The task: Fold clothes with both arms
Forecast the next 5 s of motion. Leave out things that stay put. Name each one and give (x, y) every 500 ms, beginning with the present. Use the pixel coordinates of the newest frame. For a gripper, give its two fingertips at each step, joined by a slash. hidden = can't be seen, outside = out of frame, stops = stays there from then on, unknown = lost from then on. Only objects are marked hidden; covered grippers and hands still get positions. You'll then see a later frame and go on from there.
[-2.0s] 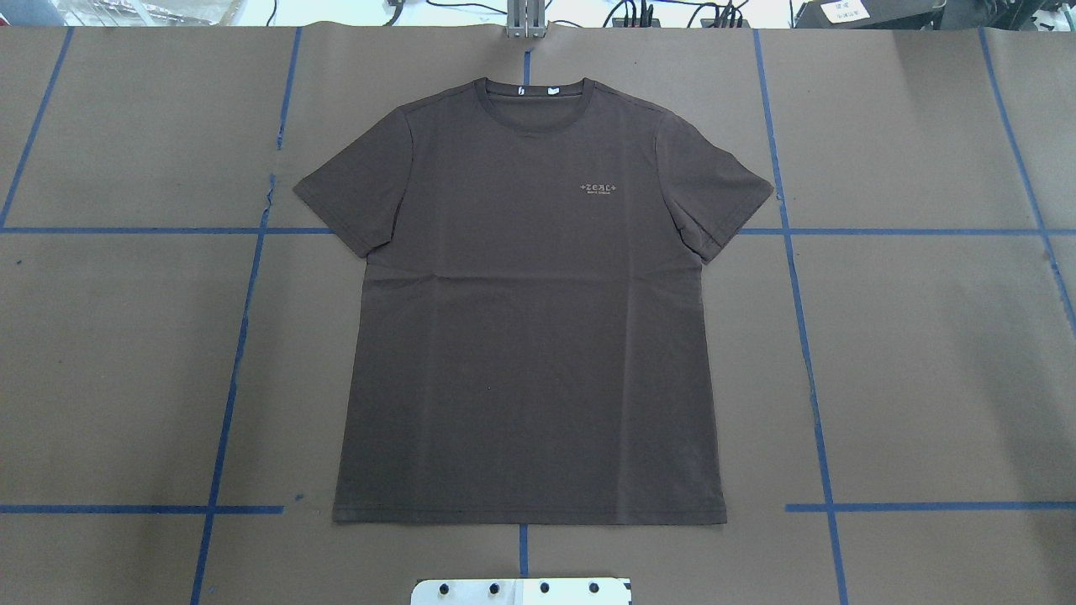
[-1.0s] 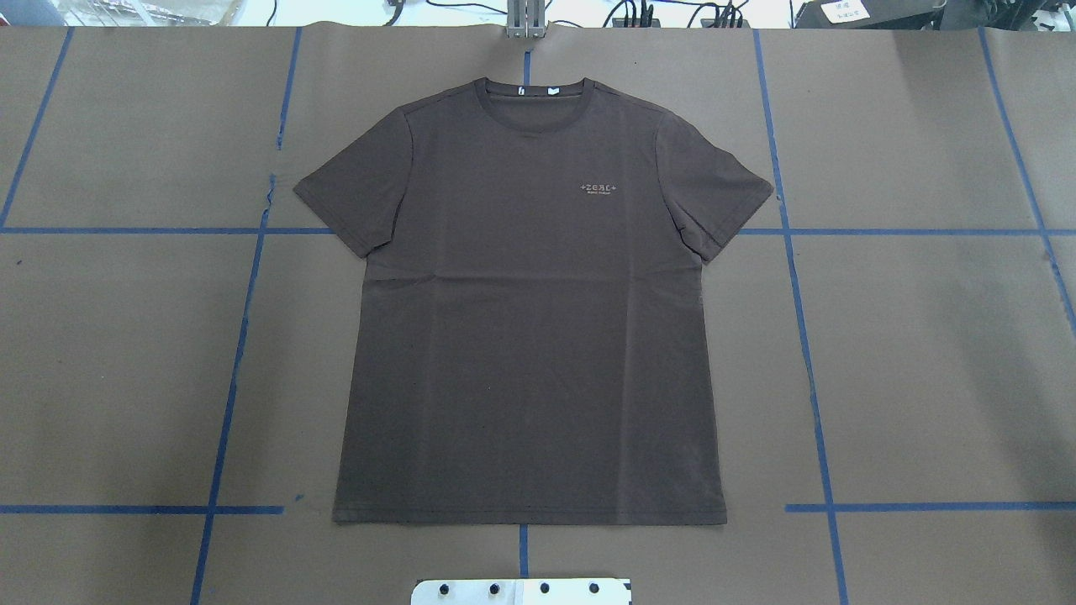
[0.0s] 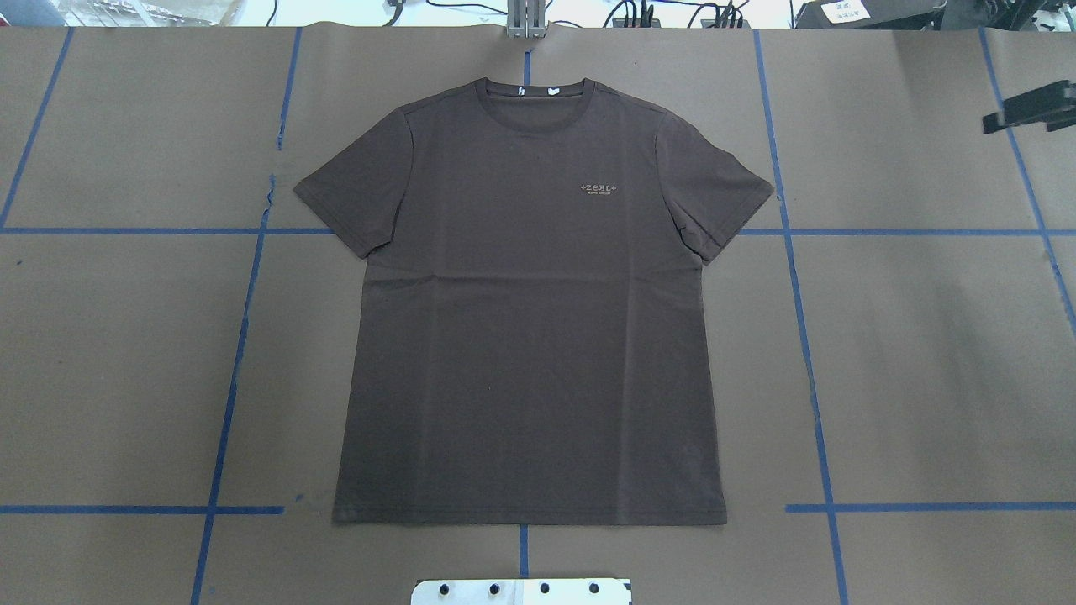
robot's right gripper: (991, 126)/(1049, 123) (817, 110)/(871, 118) (764, 157)/(798, 160) (755, 175)/(785, 176) (751, 185)/(779, 186) (752, 187)/(777, 188) (749, 178)/(749, 178) (721, 155)/(722, 155) (661, 149)/(662, 150) (632, 155)/(634, 155) (602, 142)/(643, 145)

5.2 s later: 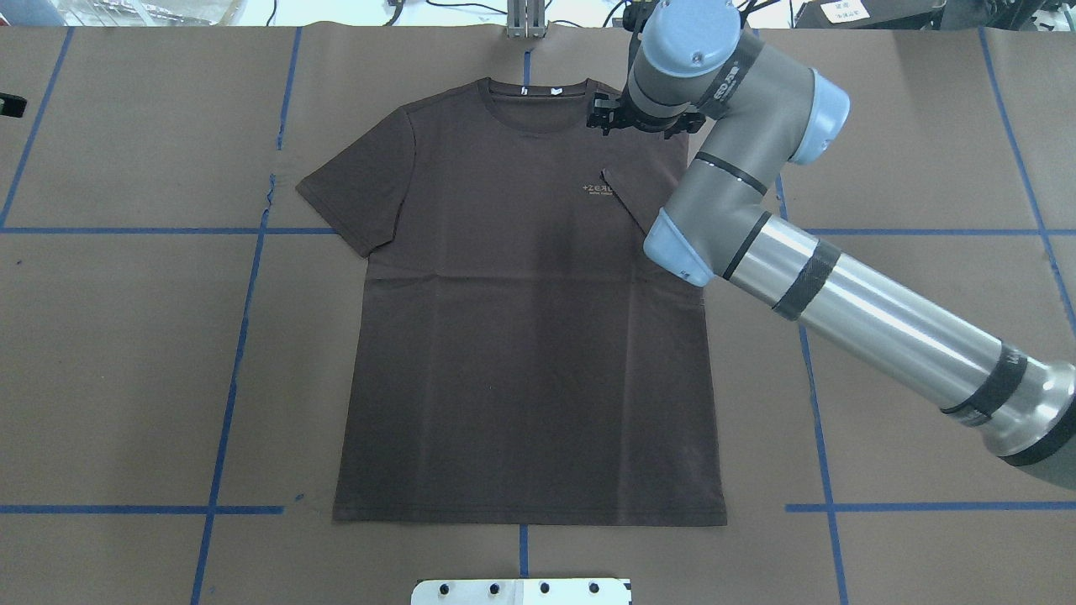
robot's left gripper: outside/(29, 107) (152, 85)/(204, 108) (235, 114)/(275, 121) (273, 150)/(309, 153) (286, 170)/(315, 170) (288, 177)/(317, 177) (288, 179)/(316, 179) (296, 180)/(317, 180) (298, 182)/(319, 182) (315, 180)/(316, 180) (366, 168)/(367, 168)
robot's right gripper: (611, 130)/(666, 133) (731, 105)/(793, 102) (836, 112)/(897, 105) (850, 116)/(912, 109) stops

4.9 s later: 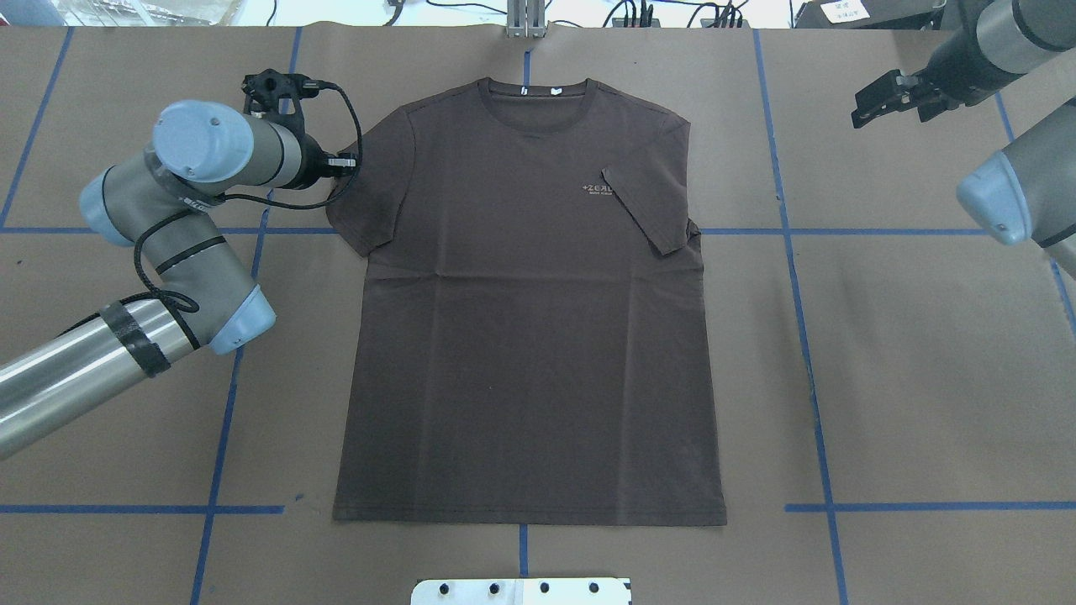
robot's left gripper: (345, 169)/(346, 169) (430, 180)/(431, 179) (441, 188)/(449, 187) (409, 192)/(457, 192) (382, 242)/(440, 245) (358, 358)/(416, 361) (325, 459)/(374, 456) (329, 509)/(373, 503) (339, 513)/(369, 508) (357, 509)/(358, 509) (361, 507)/(363, 507)
robot's right gripper: (856, 121)/(918, 115) (856, 121)/(918, 115) (854, 121)/(916, 115) (822, 133)/(885, 134) (743, 236)/(808, 247) (704, 393)/(770, 413) (692, 464)/(757, 483) (691, 467)/(757, 486) (690, 466)/(756, 485) (691, 467)/(757, 487) (709, 487)/(759, 504)

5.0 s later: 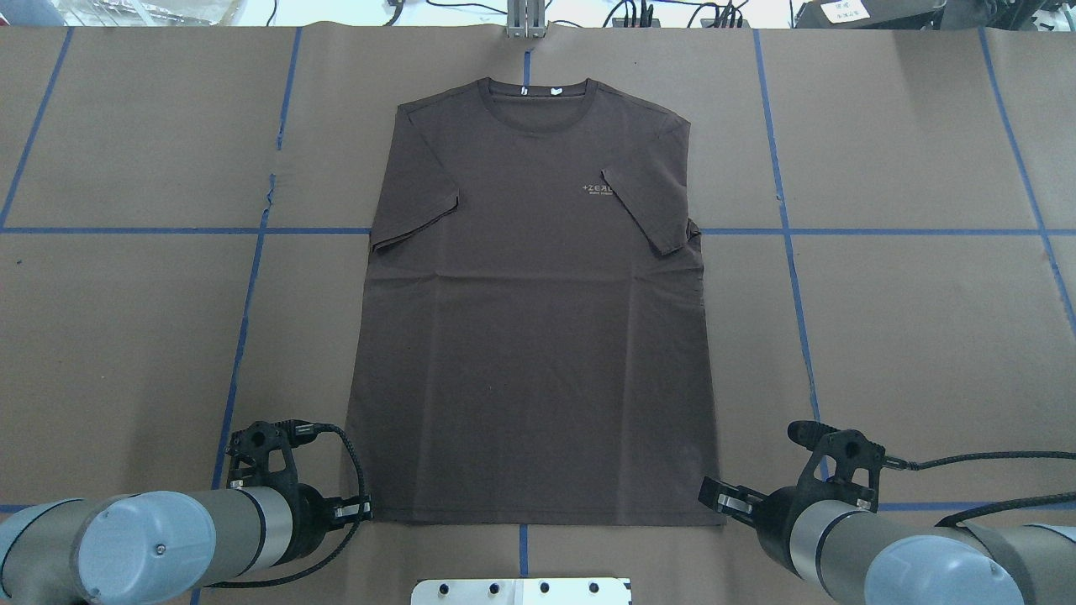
dark brown t-shirt: (533, 308) (533, 308) (533, 308) (533, 308) (533, 308) (534, 320) (536, 349) (535, 353) (533, 346) (528, 323) (524, 300)
robot's left gripper: (361, 507)/(363, 507) (363, 494)/(365, 494) (363, 490)/(364, 490) (363, 489)/(364, 489) (363, 487)/(364, 487) (363, 484)/(364, 484) (339, 494)/(341, 494) (261, 546)/(263, 545) (326, 397)/(328, 397) (313, 219)/(314, 219) (343, 172)/(345, 172)
robot's right gripper: (710, 487)/(760, 505) (718, 503)/(765, 520) (719, 510)/(758, 524) (702, 514)/(737, 527) (706, 516)/(727, 523) (716, 515)/(717, 515) (727, 531)/(729, 532) (750, 565)/(751, 565) (769, 471)/(771, 472) (729, 365)/(731, 365) (711, 301)/(712, 302)

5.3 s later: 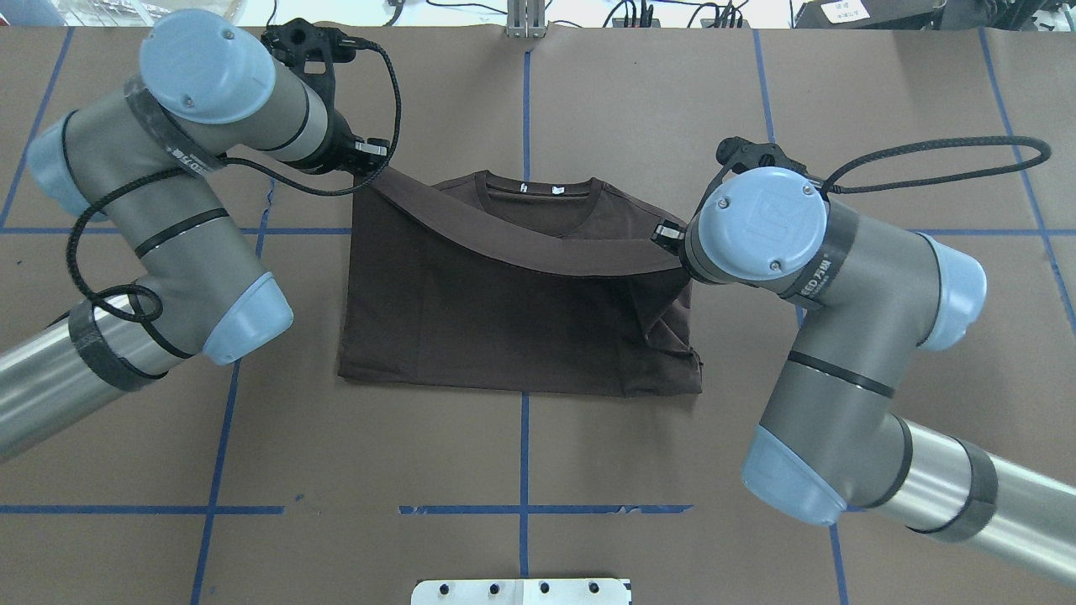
robot's left gripper: (360, 168)/(362, 168) (370, 167)/(371, 167) (378, 177)/(380, 177) (361, 179)/(402, 186) (309, 224)/(368, 236) (309, 314)/(348, 317) (328, 356)/(362, 357) (339, 367)/(368, 367) (342, 370)/(369, 369) (347, 369)/(363, 369) (350, 360)/(350, 360)
robot's right gripper: (698, 260)/(699, 260) (694, 233)/(695, 234) (699, 235)/(701, 236) (682, 223)/(714, 232) (674, 210)/(738, 225) stops

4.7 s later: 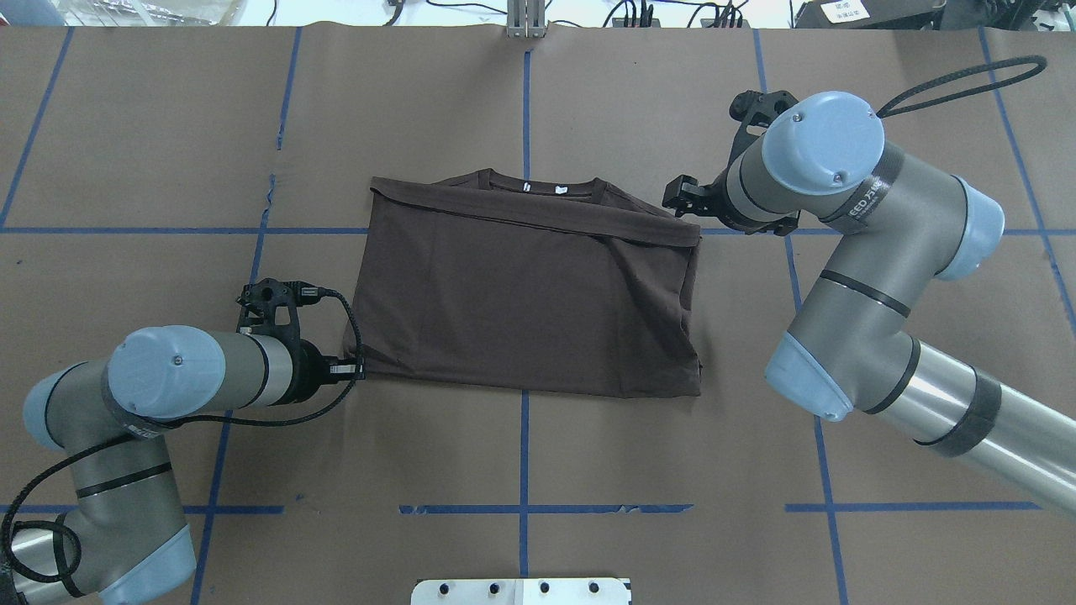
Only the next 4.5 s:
dark brown t-shirt: (523, 287) (516, 279) (479, 259) (457, 224) (449, 215) stops
robot's left gripper: (351, 369)/(359, 369) (333, 330)/(334, 330) (296, 207)/(297, 207) (316, 122)/(316, 122) (292, 97)/(322, 104) (288, 108)/(343, 122) (299, 128)/(353, 139) stops
robot's right gripper: (682, 212)/(746, 227) (681, 212)/(745, 228) (680, 211)/(744, 227) (675, 212)/(741, 229) (642, 231)/(709, 249) (578, 207)/(633, 229) (558, 207)/(597, 223) (561, 231)/(594, 243) (561, 247)/(591, 258) (564, 250)/(588, 259)

